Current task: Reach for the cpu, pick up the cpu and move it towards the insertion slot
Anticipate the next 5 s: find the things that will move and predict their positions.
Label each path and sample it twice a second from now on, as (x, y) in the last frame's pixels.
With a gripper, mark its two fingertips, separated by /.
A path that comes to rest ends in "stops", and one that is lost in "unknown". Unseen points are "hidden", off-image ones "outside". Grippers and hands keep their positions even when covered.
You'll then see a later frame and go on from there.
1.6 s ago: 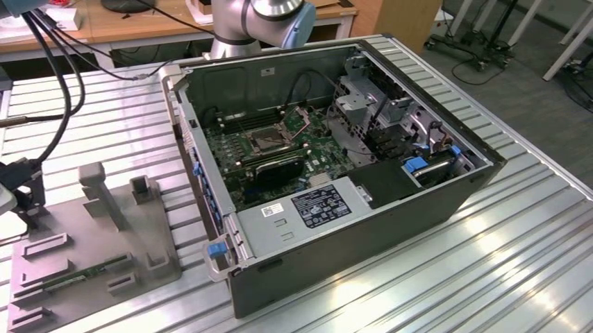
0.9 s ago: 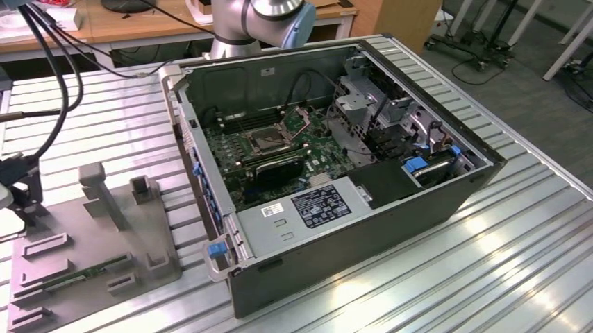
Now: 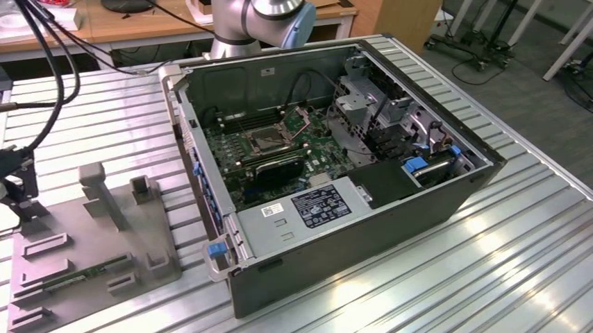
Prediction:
square silver CPU chip: (19, 211) (14, 208) (8, 205) (3, 203) (0, 201) hidden hidden hidden hidden hidden hidden
gripper: (28, 216)/outside (24, 213)/outside (21, 209)/outside (17, 205)/outside (12, 201)/outside (8, 197)/outside (4, 193)/outside (0, 190)/outside outside outside outside

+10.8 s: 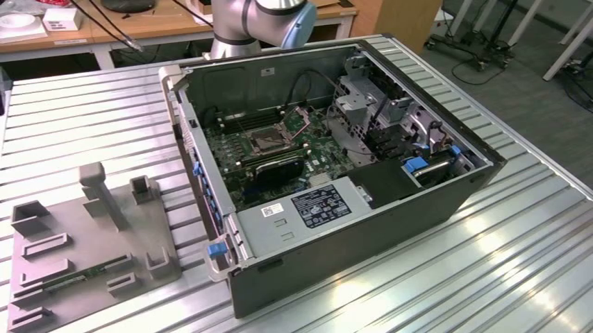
gripper: outside (2, 147)/outside (9, 145)/outside (15, 144)/outside (16, 144)/outside (17, 144)/outside (21, 143)/outside (29, 141)/outside (29, 141)/outside (32, 141)/outside (36, 140)/outside

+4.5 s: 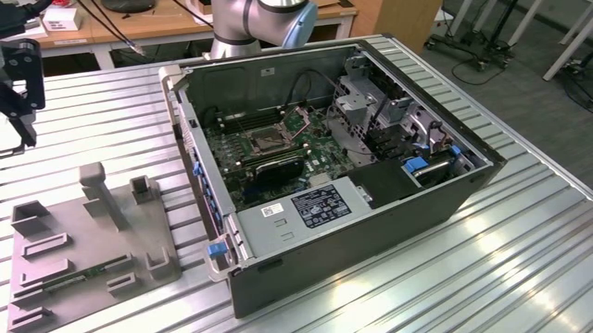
square silver CPU chip: (0, 146) (2, 145) (7, 145) (13, 143) (18, 142) (23, 141) (26, 141) (30, 140) (35, 139) (39, 138) (42, 138)
gripper: (32, 141)/outside (36, 140)/outside (42, 139)/outside (49, 138)/outside (55, 137)/(2, 147) (59, 136)/(6, 146) (62, 136)/(10, 146) (66, 135)/(14, 145) (69, 134)/(18, 144) (73, 134)/(22, 143) (76, 133)/(26, 143)

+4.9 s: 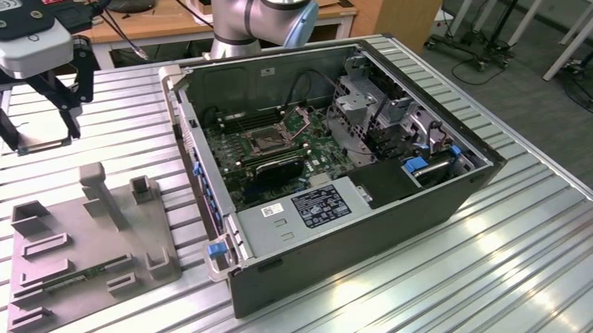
square silver CPU chip: (42, 138) (45, 137) (48, 137) (51, 136) (54, 135) (57, 135) (61, 134) (64, 133) (67, 133) (70, 132) (73, 131)
gripper: (75, 133)/(25, 143) (78, 133)/(28, 142) (81, 132)/(31, 142) (84, 132)/(34, 141) (86, 131)/(37, 141) (89, 131)/(40, 140) (92, 130)/(43, 140) (95, 130)/(47, 139) (97, 129)/(50, 138) (100, 128)/(53, 138) (103, 128)/(56, 137)

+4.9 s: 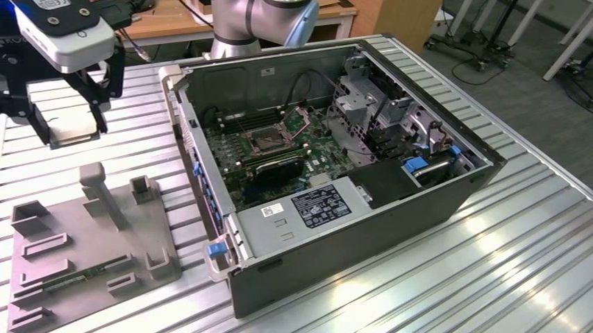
square silver CPU chip: (72, 131) (76, 130) (80, 129) (83, 128) (87, 128) (90, 127) (94, 127) (98, 126) (101, 125) (104, 125) (108, 124)
gripper: (102, 128)/(55, 137) (105, 127)/(59, 137) (108, 127)/(62, 136) (111, 126)/(65, 135) (114, 126)/(69, 135) (118, 125)/(73, 134) (121, 124)/(76, 133) (123, 124)/(79, 133) (127, 123)/(83, 132) (130, 123)/(86, 131) (133, 122)/(89, 131)

